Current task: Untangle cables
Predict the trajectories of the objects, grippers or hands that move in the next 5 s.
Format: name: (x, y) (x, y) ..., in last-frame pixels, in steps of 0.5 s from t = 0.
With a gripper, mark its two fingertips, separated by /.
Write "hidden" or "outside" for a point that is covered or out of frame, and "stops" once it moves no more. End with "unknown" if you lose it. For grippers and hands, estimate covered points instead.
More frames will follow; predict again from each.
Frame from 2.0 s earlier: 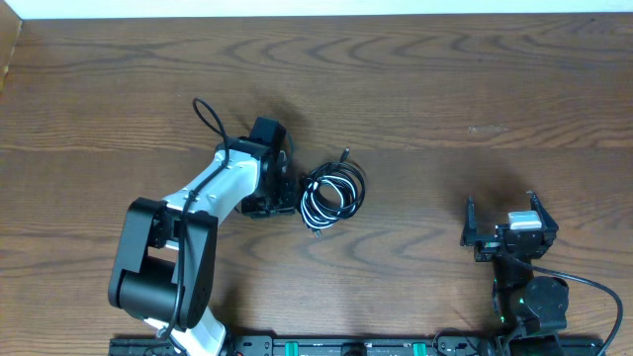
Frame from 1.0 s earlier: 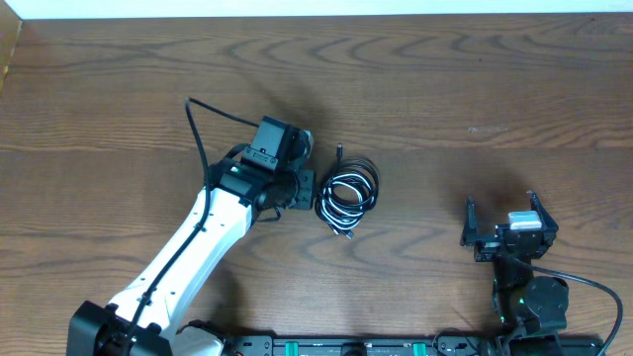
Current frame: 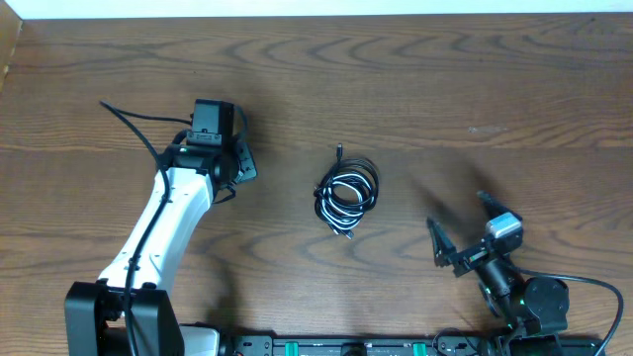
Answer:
black cable: (347, 192) (347, 192) (347, 192) (347, 192) (347, 192) (347, 192) (347, 192) (347, 192) (342, 198) (322, 183) (315, 190)
white cable: (343, 201) (343, 201) (343, 201) (343, 201) (343, 201) (343, 201) (343, 201) (343, 201) (339, 208) (318, 197) (315, 203)
robot's left gripper: (228, 170)/(245, 164) (226, 185)/(243, 179) (219, 180)/(239, 172) (218, 180)/(239, 172) (217, 181)/(241, 172) (208, 184)/(250, 168) (207, 184)/(251, 168) (207, 184)/(251, 168) (207, 184)/(251, 168) (210, 185)/(254, 168) (212, 185)/(255, 168)
robot's right gripper: (429, 220)/(475, 197) (427, 206)/(469, 184) (404, 180)/(438, 176) (368, 196)/(387, 192) (315, 216)/(350, 194) (305, 216)/(336, 193) (311, 209)/(346, 186) (321, 202)/(340, 191) (326, 212)/(326, 212) (319, 186)/(319, 186) (318, 189)/(318, 189)

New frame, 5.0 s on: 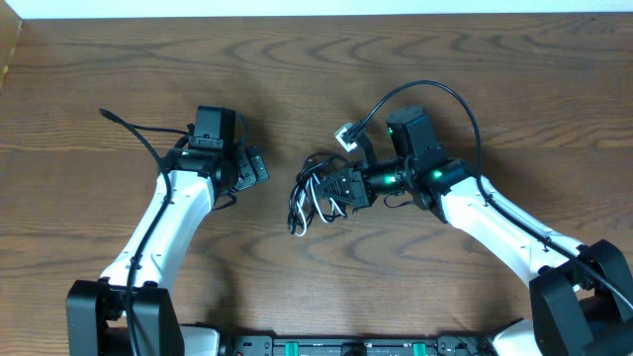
black cable: (315, 190) (301, 202) (314, 201) (327, 201) (331, 201) (336, 200) (371, 185) (376, 178) stops
white cable: (315, 203) (300, 216) (309, 215) (318, 214) (318, 215) (318, 215) (360, 210) (369, 202) (371, 198) (373, 195) (375, 192)
robot's left gripper: (212, 185)/(255, 168) (212, 185)/(255, 169) (212, 185)/(255, 168) (212, 185)/(255, 168) (206, 187)/(250, 170) (193, 192)/(235, 169) stops
robot's right gripper: (318, 189)/(318, 189) (302, 203)/(302, 203) (339, 207)/(346, 205) (329, 177)/(360, 171) (281, 208)/(321, 189) (272, 214)/(284, 209) (316, 229)/(327, 226) (341, 226)/(356, 219) (336, 220)/(353, 211) (345, 220)/(362, 210) (353, 217)/(365, 210)

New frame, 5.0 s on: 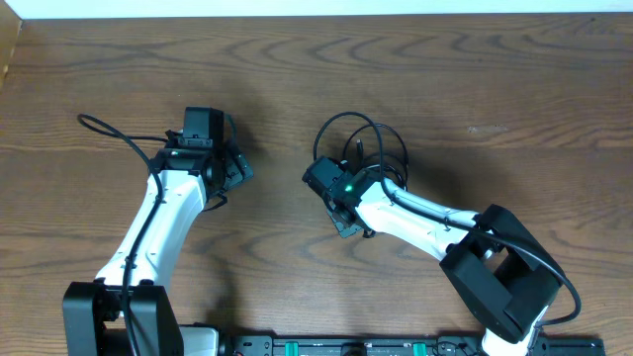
black cable: (376, 176) (351, 176) (326, 176) (313, 183) (306, 193) (300, 204) (312, 201) (331, 193) (344, 192) (350, 192) (351, 192)
white cable: (375, 192) (352, 193) (329, 194) (317, 200) (313, 209) (308, 218) (316, 220) (332, 218) (345, 218) (352, 217) (353, 217)
robot's left gripper: (194, 192)/(235, 169) (194, 192)/(235, 169) (194, 192)/(236, 169) (230, 176)/(271, 164) (237, 175)/(278, 166) (205, 188)/(248, 170) (198, 191)/(240, 170) stops
robot's right gripper: (353, 217)/(365, 210) (359, 213)/(359, 213) (323, 207)/(324, 207) (313, 195)/(313, 195) (308, 209)/(308, 209) (303, 221)/(303, 221) (315, 215)/(315, 215) (337, 213)/(338, 214) (362, 212)/(371, 214) (384, 206)/(392, 207) (366, 187)/(375, 189)

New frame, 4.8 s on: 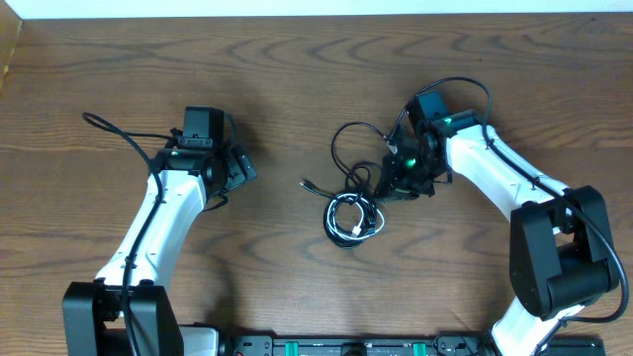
robot's left gripper: (199, 190)/(240, 169) (199, 190)/(241, 169) (199, 190)/(241, 169) (204, 187)/(246, 167) (242, 180)/(282, 173) (268, 238)/(306, 234) (288, 232)/(323, 225) (296, 228)/(326, 222) (309, 221)/(326, 217) (323, 212)/(325, 211) (325, 206)/(327, 206)
robot's right gripper: (374, 195)/(379, 196) (361, 176)/(369, 178) (351, 193)/(357, 193) (359, 191)/(359, 191) (359, 190)/(359, 190) (360, 190)/(360, 190) (355, 192)/(360, 192) (356, 187)/(363, 188) (357, 188)/(363, 189) (355, 186)/(364, 187) (352, 184)/(370, 186)

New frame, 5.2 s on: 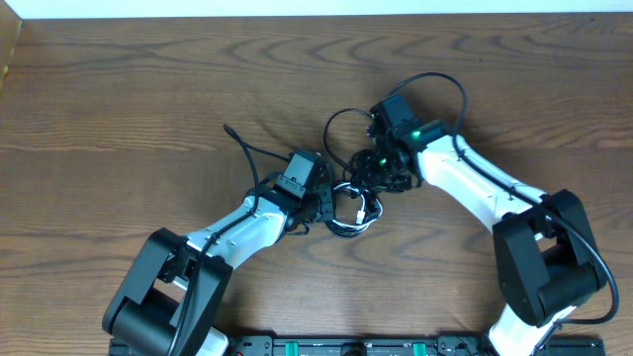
robot's right gripper: (353, 182)/(372, 185) (370, 184)/(379, 186) (362, 186)/(372, 188) (367, 185)/(369, 186) (364, 186)/(366, 186) (384, 185)/(384, 185) (417, 188)/(417, 188) (384, 181)/(399, 184) (363, 176)/(382, 182) (370, 181)/(375, 183) (357, 181)/(365, 182)

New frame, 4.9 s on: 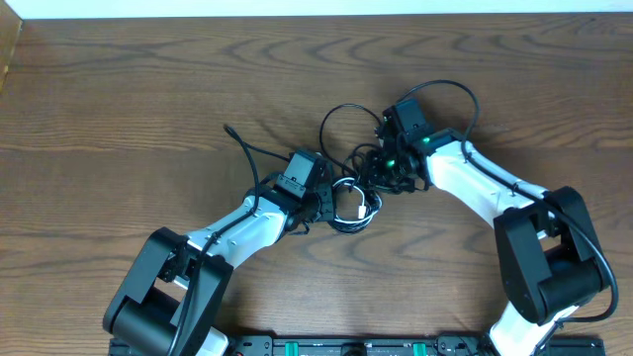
black cable: (350, 176) (348, 178) (348, 178) (347, 176) (346, 175) (346, 173) (346, 173) (348, 174) (351, 176) (364, 182) (380, 186)
white cable: (354, 203) (352, 207) (352, 206) (351, 203) (350, 202) (351, 200) (351, 200) (353, 201) (354, 204) (363, 211) (368, 212)
robot's right gripper: (360, 182)/(367, 184) (361, 194)/(369, 195) (358, 191)/(365, 192) (357, 188)/(364, 189) (352, 188)/(362, 190) (349, 178)/(359, 180) (353, 178)/(361, 180) (359, 179)/(366, 181) (365, 176)/(369, 177) (398, 194)/(398, 194) (420, 199)/(426, 201)

